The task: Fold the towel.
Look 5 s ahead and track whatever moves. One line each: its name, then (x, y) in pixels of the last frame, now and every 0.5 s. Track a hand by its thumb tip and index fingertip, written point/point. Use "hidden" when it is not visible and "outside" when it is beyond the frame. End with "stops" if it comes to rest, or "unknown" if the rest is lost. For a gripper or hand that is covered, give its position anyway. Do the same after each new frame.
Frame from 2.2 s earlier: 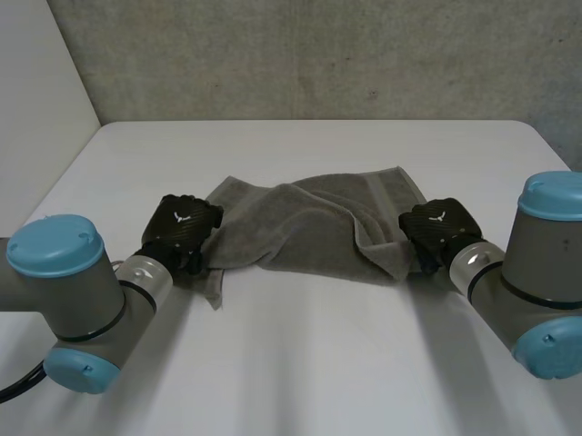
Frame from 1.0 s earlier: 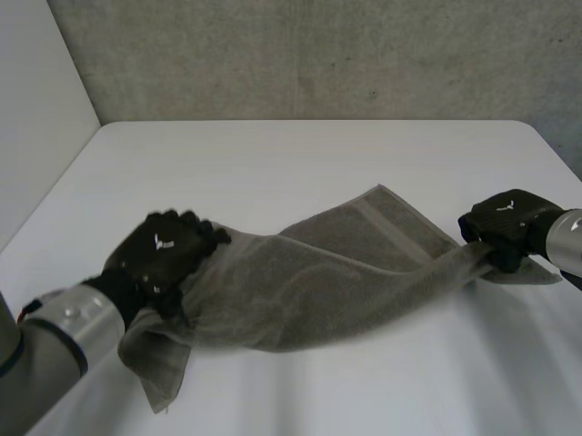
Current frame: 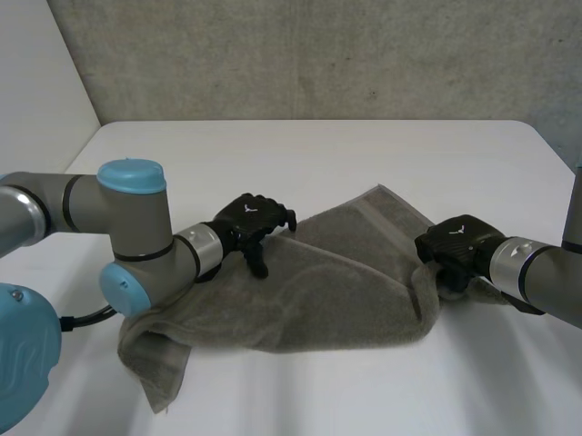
grey towel: (311, 287) (311, 287) (285, 201) (274, 153) (283, 234) (281, 239) (280, 242) (281, 239) (284, 234) (287, 232) (297, 220)
left black-gloved robot hand: (262, 274)/(292, 228) (252, 261)/(271, 240) (206, 166)/(220, 137) (174, 186)/(192, 150) (181, 306)/(216, 245) (158, 323)/(199, 252) (148, 337)/(181, 283) (147, 326)/(174, 284) (144, 312)/(170, 277) (136, 301)/(162, 266) (122, 279)/(149, 242)
right black-gloved robot hand: (453, 288)/(425, 259) (449, 292)/(421, 263) (445, 191)/(418, 154) (441, 182)/(409, 140) (450, 296)/(412, 260) (460, 294)/(425, 257) (457, 299)/(422, 261) (457, 299)/(422, 261) (458, 298)/(423, 260) (461, 316)/(427, 282) (498, 273)/(467, 237)

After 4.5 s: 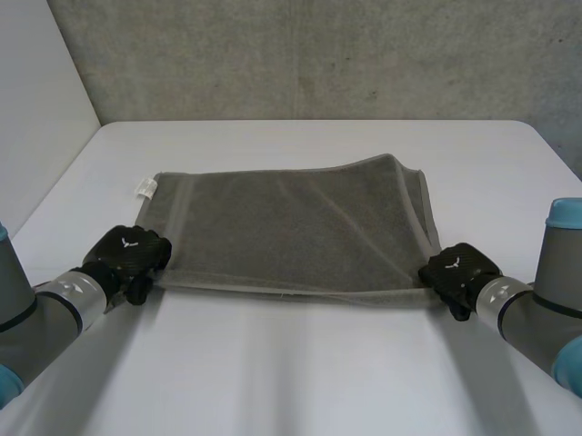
grey towel: (287, 232) (297, 220) (307, 208) (311, 217) (313, 233) (311, 239) (306, 238) (306, 238) (318, 240) (350, 247) (320, 250)
left black-gloved robot hand: (136, 301)/(162, 266) (122, 279)/(149, 242) (108, 257)/(135, 217) (128, 242)/(151, 205) (157, 229)/(174, 195) (166, 225)/(185, 175) (163, 229)/(188, 148) (176, 287)/(206, 198) (173, 281)/(200, 193) (169, 275)/(194, 183) (166, 266)/(188, 174)
right black-gloved robot hand: (461, 316)/(427, 282) (498, 273)/(467, 237) (535, 229)/(506, 193) (511, 213)/(485, 179) (471, 204)/(450, 173) (460, 203)/(439, 156) (468, 207)/(444, 134) (478, 283)/(458, 242) (507, 261)/(489, 232) (483, 226)/(458, 192) (314, 225)/(273, 183)

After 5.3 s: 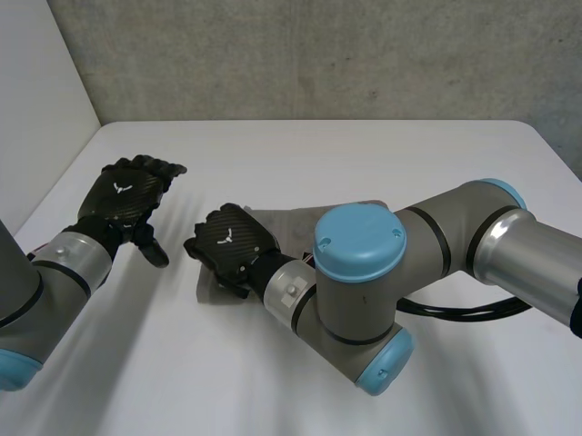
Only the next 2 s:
grey towel: (302, 253) (302, 253) (308, 255) (315, 259) (300, 263)
left black-gloved robot hand: (162, 263)/(185, 170) (192, 276)/(224, 182) (207, 283)/(239, 189) (204, 272)/(227, 174) (192, 242)/(201, 139)
right black-gloved robot hand: (241, 294)/(191, 251) (357, 294)/(322, 245) (413, 287)/(387, 243) (393, 283)/(362, 242) (303, 305)/(256, 261)

